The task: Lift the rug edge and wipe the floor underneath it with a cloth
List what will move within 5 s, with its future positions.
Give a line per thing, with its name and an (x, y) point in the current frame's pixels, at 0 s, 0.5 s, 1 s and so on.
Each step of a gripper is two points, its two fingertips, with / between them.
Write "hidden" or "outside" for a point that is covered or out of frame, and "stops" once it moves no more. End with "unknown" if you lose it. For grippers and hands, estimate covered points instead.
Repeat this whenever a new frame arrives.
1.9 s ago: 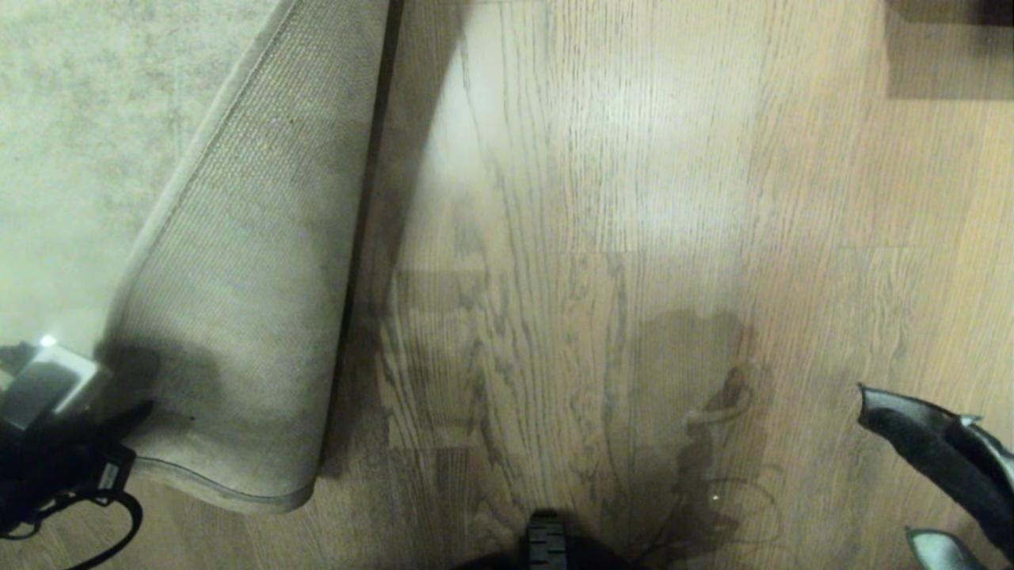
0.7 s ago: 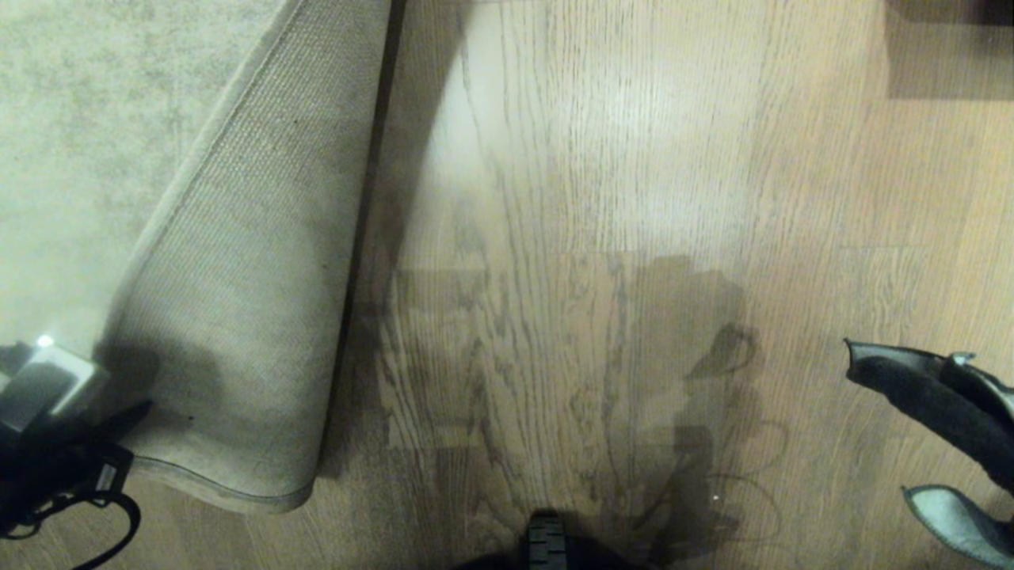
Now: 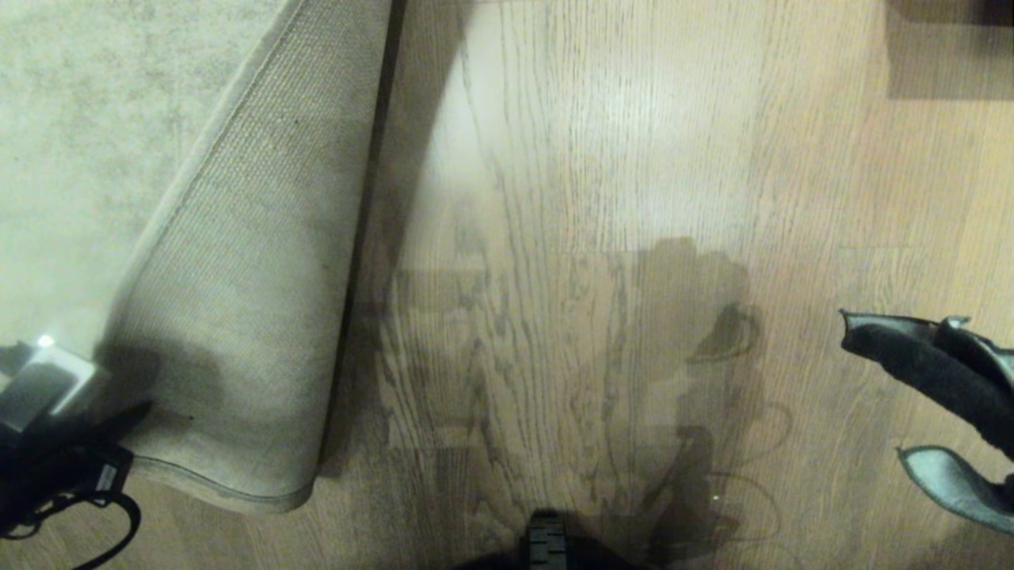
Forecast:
grey and pale blue cloth: (965, 421) (953, 399) (932, 378) (901, 370) (866, 366) (779, 357) (640, 348) (537, 344) (500, 338) (473, 317) (446, 300)
robot's left gripper: (143, 406)/(150, 409) (145, 412)/(152, 415) (145, 415)/(152, 418) (146, 415)/(153, 419) (147, 418)/(154, 421) (147, 420)/(154, 423) (149, 420)/(156, 423) (148, 419)/(155, 423) (146, 417)/(154, 420) (137, 396)/(145, 399) (118, 359)/(126, 363)
robot's right gripper: outside outside outside (1003, 385)/(1004, 383) (934, 382)/(935, 380) (832, 355)/(833, 353) (664, 368)/(666, 366) (536, 365)/(537, 363) (504, 362)/(505, 360) (471, 338)/(473, 336) (437, 317)/(439, 315)

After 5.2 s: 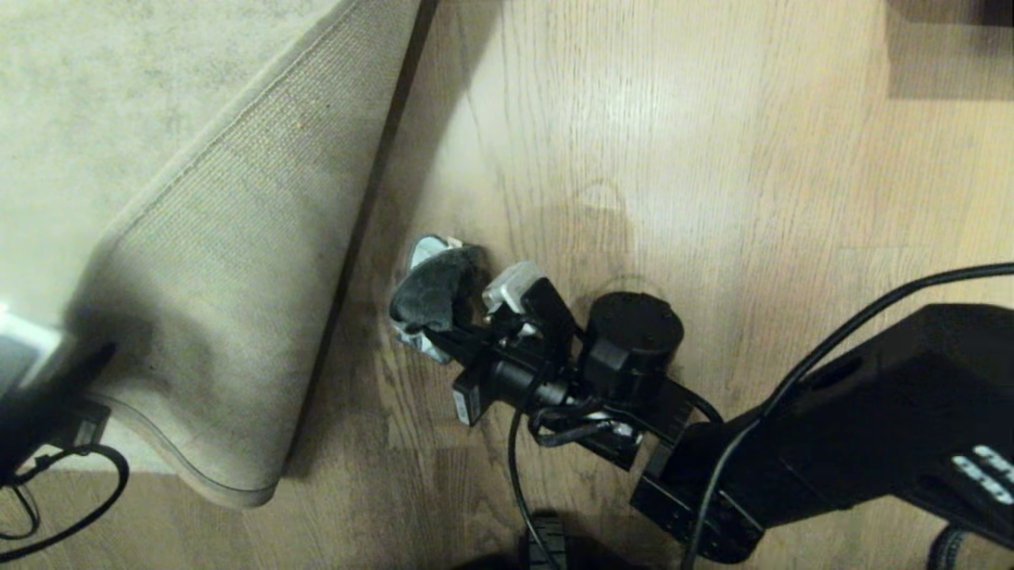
grey and pale blue cloth: (436, 296) (443, 282) (450, 255) (460, 210) (471, 155) (455, 188) (428, 251) (405, 309) (422, 281) (440, 225) (455, 169)
robot's left gripper: (106, 342)/(115, 346) (94, 317)/(103, 319) (107, 331)/(115, 333) (107, 340)/(116, 342) (106, 353)/(115, 355) (104, 353)/(113, 355) (103, 351)/(112, 354) (102, 352)/(111, 355) (102, 354)/(111, 357) (105, 361)/(114, 364) (103, 368)/(113, 370)
robot's right gripper: (426, 317)/(427, 316) (419, 303)/(421, 302) (436, 263)/(437, 262) (466, 204)/(467, 203) (474, 131)/(476, 130) (428, 150)/(430, 150) (389, 279)/(391, 278) (375, 335)/(377, 334) (391, 302)/(393, 301) (434, 220)/(436, 220) (446, 154)/(448, 154)

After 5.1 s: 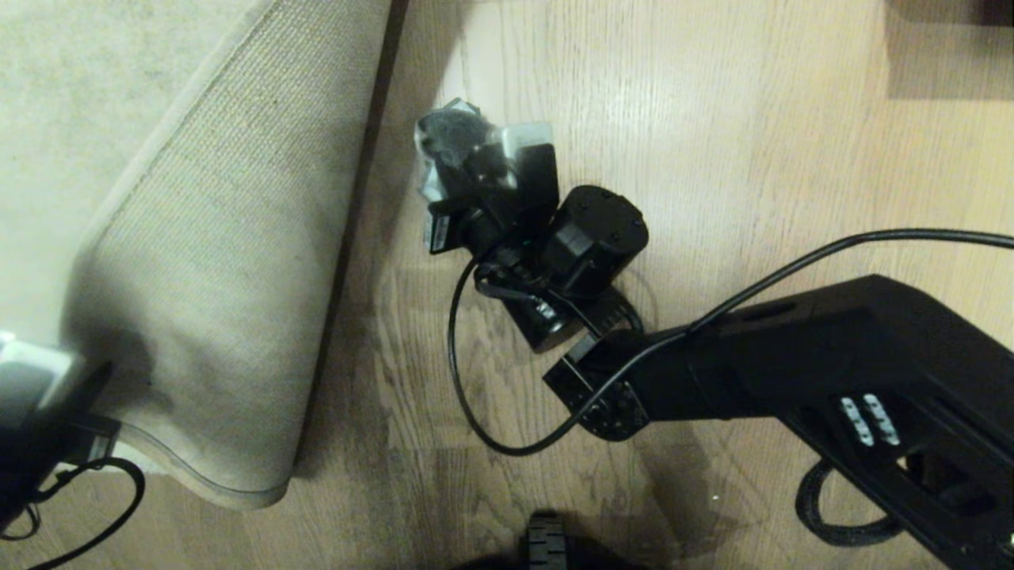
grey and pale blue cloth: (459, 155) (445, 232) (430, 314) (440, 292) (453, 255) (483, 177) (476, 182) (441, 300) (428, 348) (432, 330) (435, 311)
robot's left gripper: (103, 368)/(112, 370) (102, 368)/(112, 371) (108, 371)/(117, 373) (110, 373)/(119, 375) (112, 376)/(121, 378) (112, 376)/(121, 378) (111, 375)/(120, 378) (112, 375)/(120, 377) (112, 352)/(120, 354) (121, 321)/(130, 324) (131, 309)/(139, 311)
robot's right gripper: (440, 151)/(442, 151) (421, 268)/(423, 268) (406, 377)/(408, 376) (429, 337)/(431, 336) (474, 251)/(475, 251) (494, 169)/(496, 169) (461, 193)/(463, 193) (420, 370)/(422, 369) (403, 409)/(405, 408) (410, 368)/(411, 367) (441, 292)/(442, 291)

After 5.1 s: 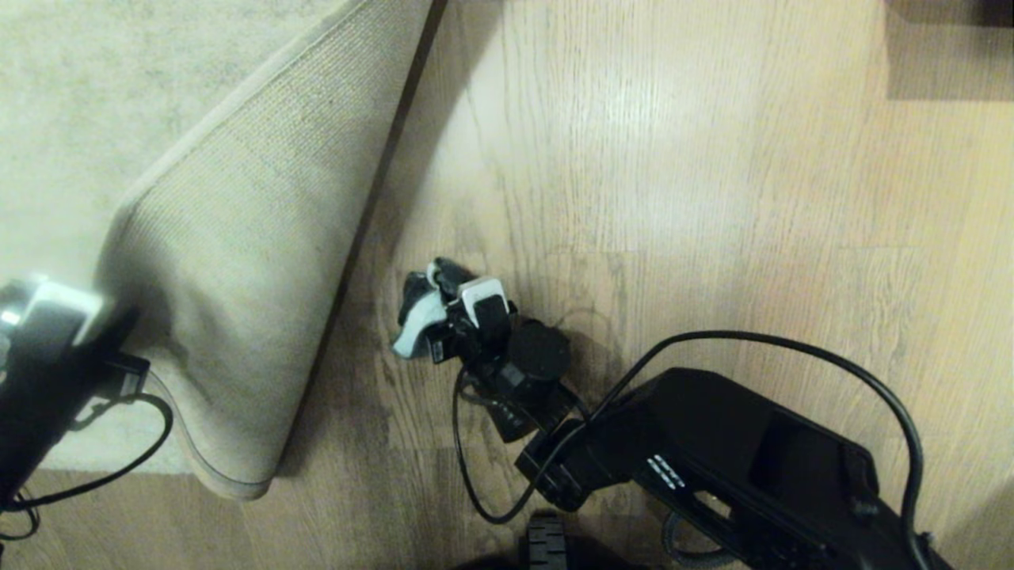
grey and pale blue cloth: (436, 309) (445, 224) (481, 169) (534, 133) (619, 127) (737, 159) (846, 253) (932, 371) (958, 463) (963, 530) (966, 523)
robot's left gripper: (131, 309)/(140, 311) (132, 310)/(141, 312) (131, 310)/(140, 312) (128, 308)/(137, 310) (127, 307)/(136, 310) (130, 309)/(139, 312) (143, 316)/(152, 319) (144, 317)/(153, 320) (148, 323)/(157, 326) (151, 323)/(159, 325) (152, 336)/(160, 338)
robot's right gripper: (446, 279)/(448, 278) (473, 193)/(474, 193) (498, 132)/(500, 132) (561, 99)/(563, 99) (652, 94)/(654, 94) (768, 135)/(770, 135) (914, 254)/(916, 254) (996, 383)/(999, 383) outside outside outside

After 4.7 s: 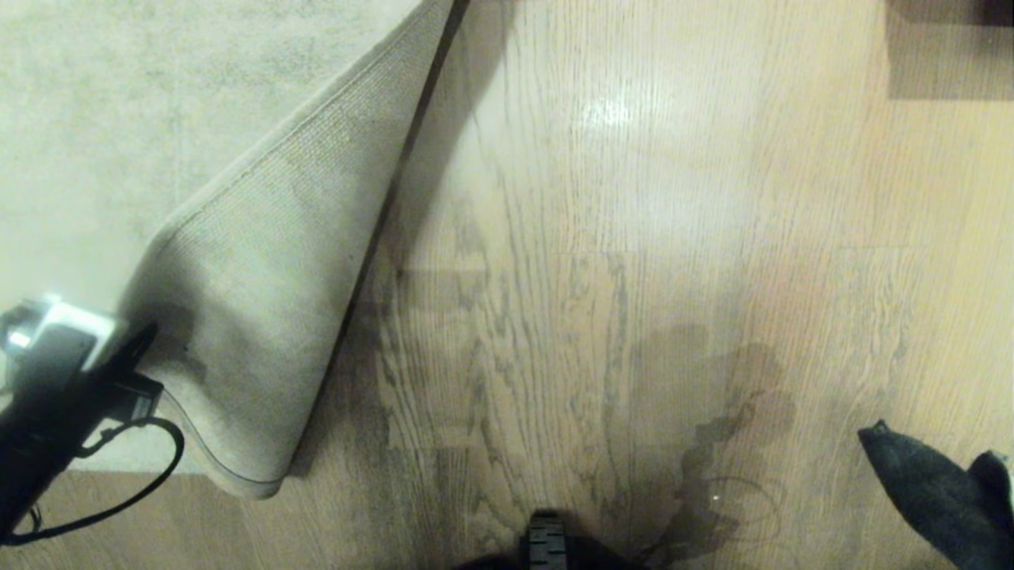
light grey rug: (198, 228) (198, 228) (198, 228) (198, 228) (200, 228) (204, 228) (220, 226) (242, 233) (265, 244) stops
robot's left gripper: (151, 326)/(160, 328) (152, 336)/(160, 339) (153, 334)/(161, 337) (153, 332)/(161, 335) (161, 332)/(169, 335) (162, 335)/(171, 338) (132, 319)/(196, 340) (74, 269)/(180, 296) (29, 247)/(163, 280) (43, 290)/(178, 324) (169, 361)/(243, 393)

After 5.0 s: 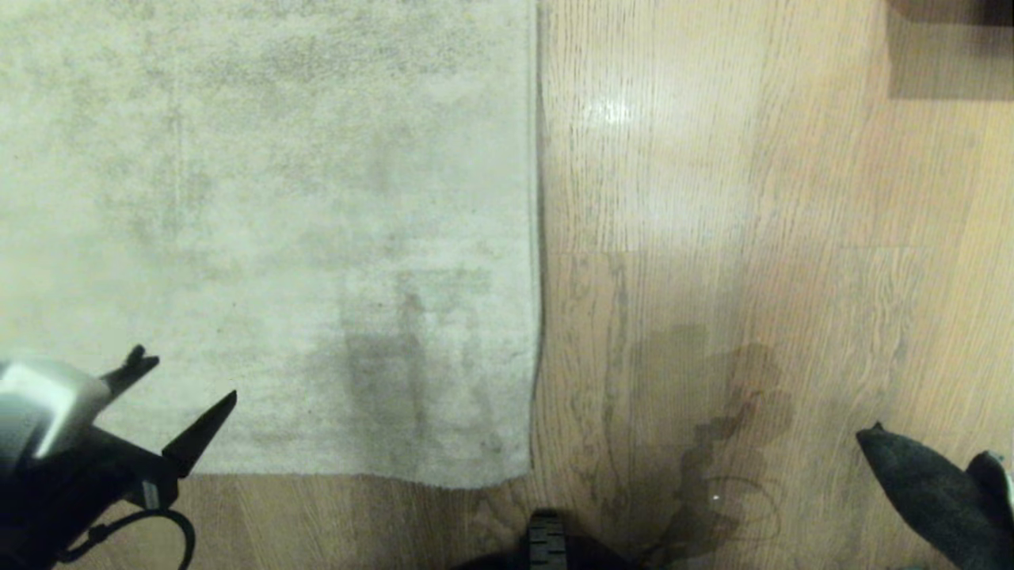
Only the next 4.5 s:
robot's left gripper: (169, 361)/(243, 393) (292, 453)/(294, 454) (362, 488)/(363, 490) (427, 494)/(428, 496) (441, 482)/(442, 484) (454, 446)/(455, 448) (462, 448)/(462, 450) (438, 433)/(439, 435) (361, 415)/(362, 417) (255, 483)/(257, 485)

